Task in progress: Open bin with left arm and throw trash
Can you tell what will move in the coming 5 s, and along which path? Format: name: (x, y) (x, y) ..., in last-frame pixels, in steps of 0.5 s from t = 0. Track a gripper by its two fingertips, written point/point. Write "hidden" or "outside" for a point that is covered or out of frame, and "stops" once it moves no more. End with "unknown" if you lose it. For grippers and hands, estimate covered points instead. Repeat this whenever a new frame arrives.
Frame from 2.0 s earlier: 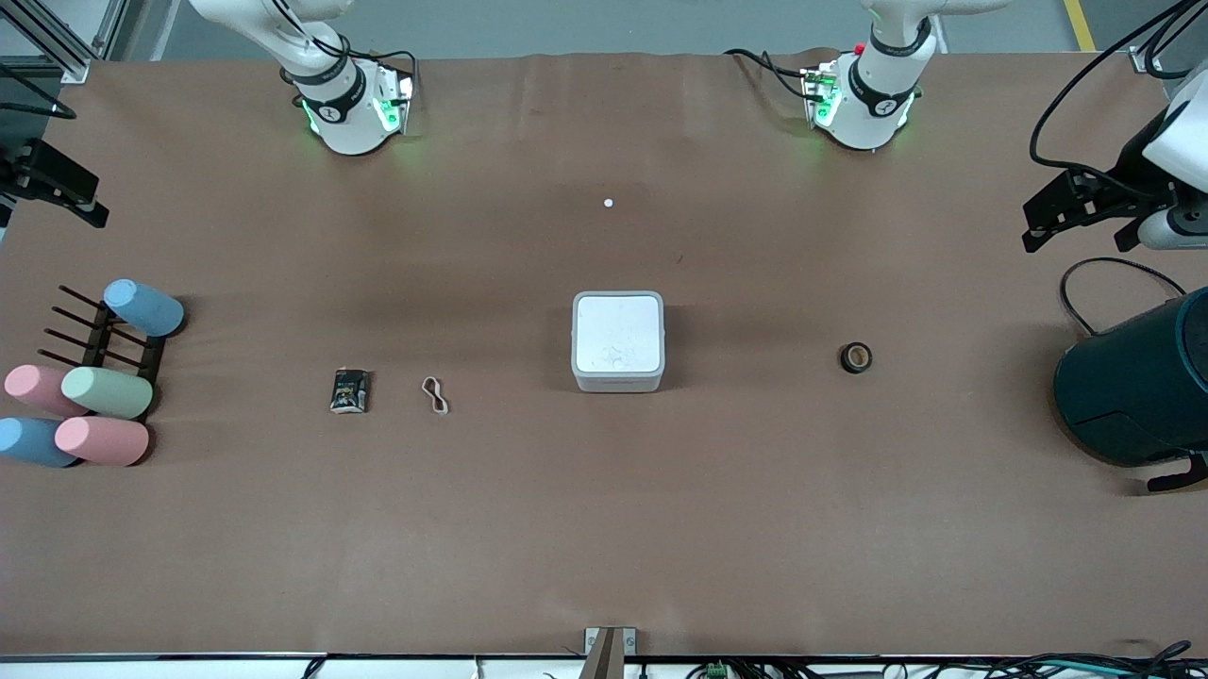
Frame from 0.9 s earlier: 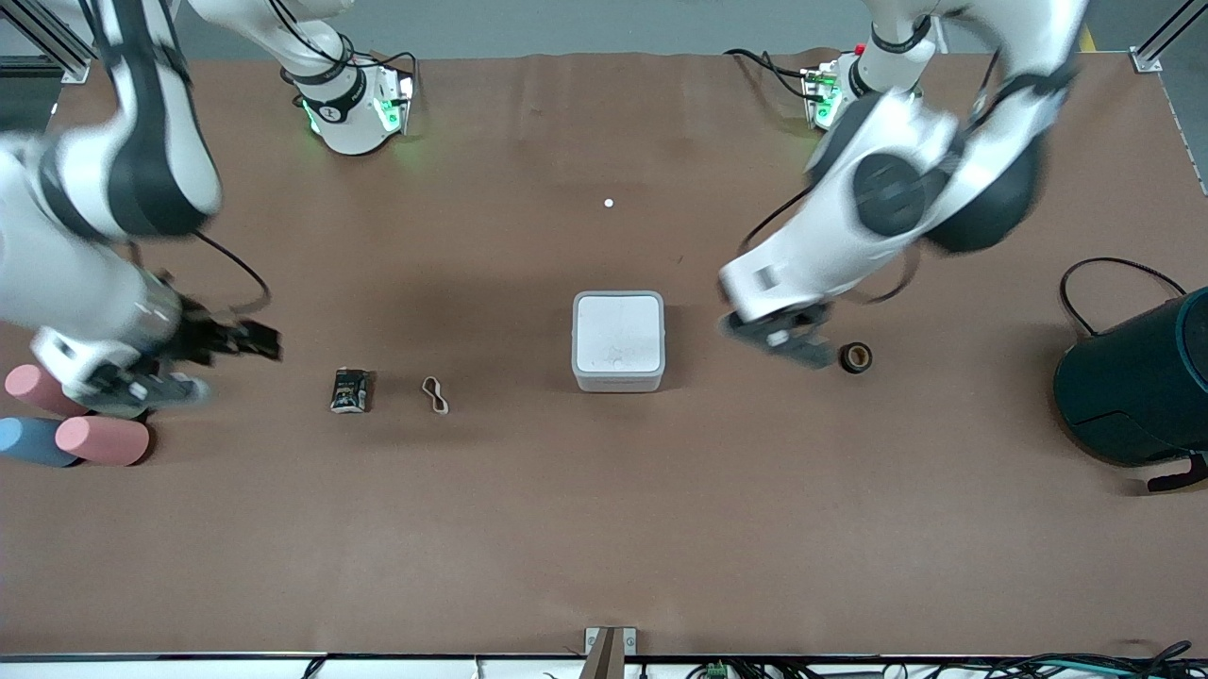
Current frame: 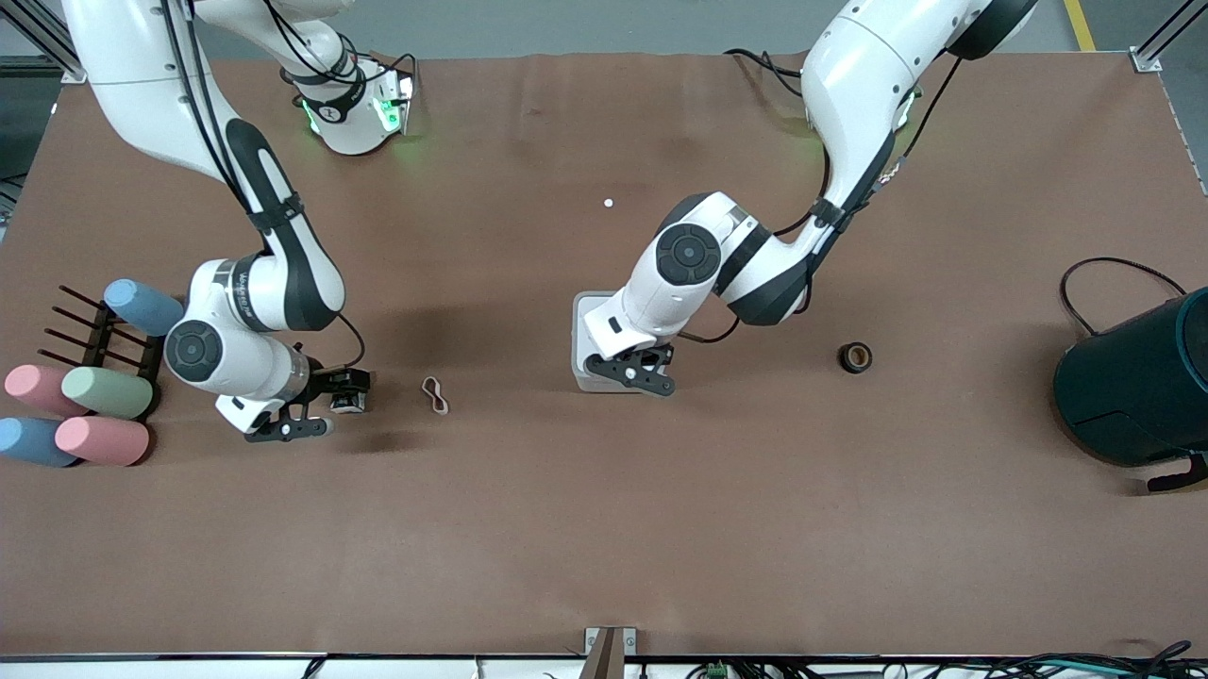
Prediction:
white bin lid: (617, 334) (617, 334) (617, 289) stops
small black packet: (349, 390) (349, 390) (362, 394) (480, 354) (596, 303) (614, 303) (616, 309) (603, 327) stops
robot's left gripper: (618, 361)/(618, 361) (621, 358)/(622, 359) (722, 378)/(741, 381) (806, 393)/(852, 412) (827, 370)/(877, 390) (843, 355)/(890, 373) (842, 349)/(888, 366) (837, 349)/(871, 362) (824, 360)/(848, 371) (717, 359)/(746, 370) (646, 351)/(674, 358)
robot's right gripper: (313, 394)/(362, 388) (342, 389)/(364, 386) (360, 392)/(378, 389) (484, 375)/(503, 372) (574, 321)/(593, 318) (591, 318)/(609, 315) (581, 327)/(622, 322) (538, 354)/(594, 350) (402, 421)/(454, 403) (397, 424)/(443, 401) (408, 414)/(444, 395)

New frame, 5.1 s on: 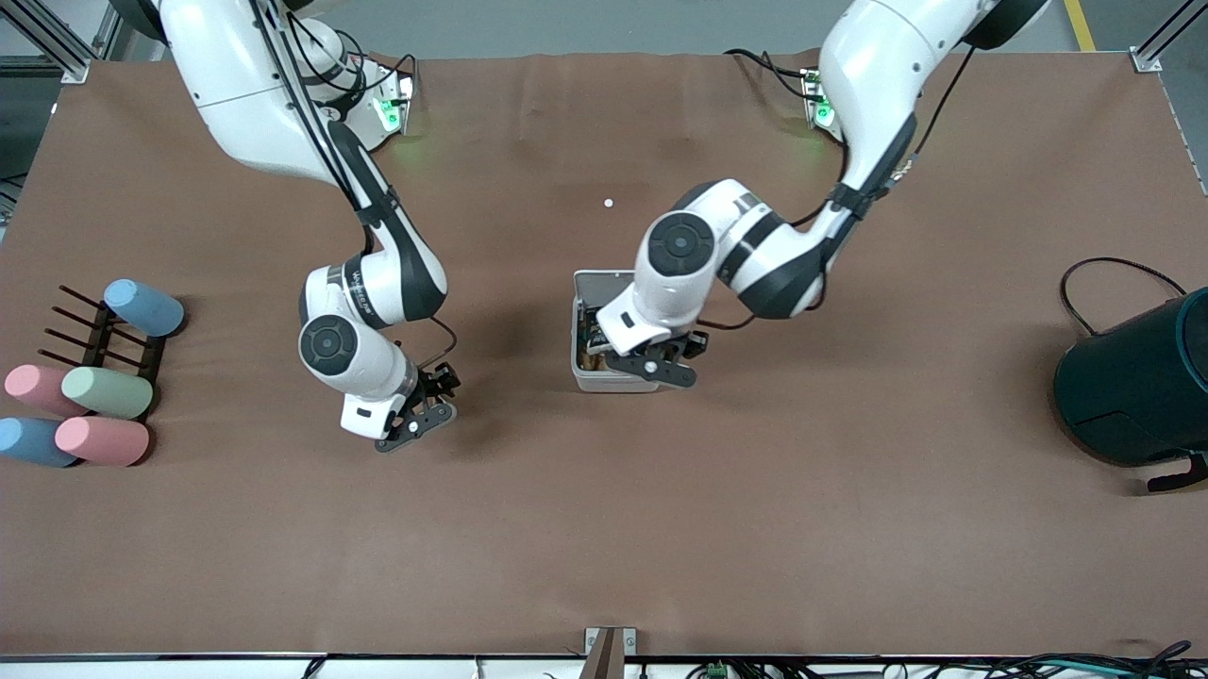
pale looped band: (436, 394) (436, 394) (436, 394) (482, 372) (553, 335) (610, 302) (616, 303) (612, 308) (607, 312) stops
robot's left gripper: (638, 348)/(666, 354) (629, 346)/(665, 353) (675, 373)/(733, 377) (828, 391)/(894, 388) (949, 333)/(1024, 330) (1018, 245)/(1100, 242) (1033, 254)/(1116, 254) stops
robot's right gripper: (413, 412)/(449, 393) (420, 408)/(451, 391) (437, 400)/(440, 398) (472, 383)/(475, 382) (559, 336)/(562, 336) (603, 307)/(606, 306) (602, 313)/(606, 313) (583, 315)/(625, 312) (541, 338)/(597, 335) (357, 328)/(421, 313) (140, 285)/(224, 272)

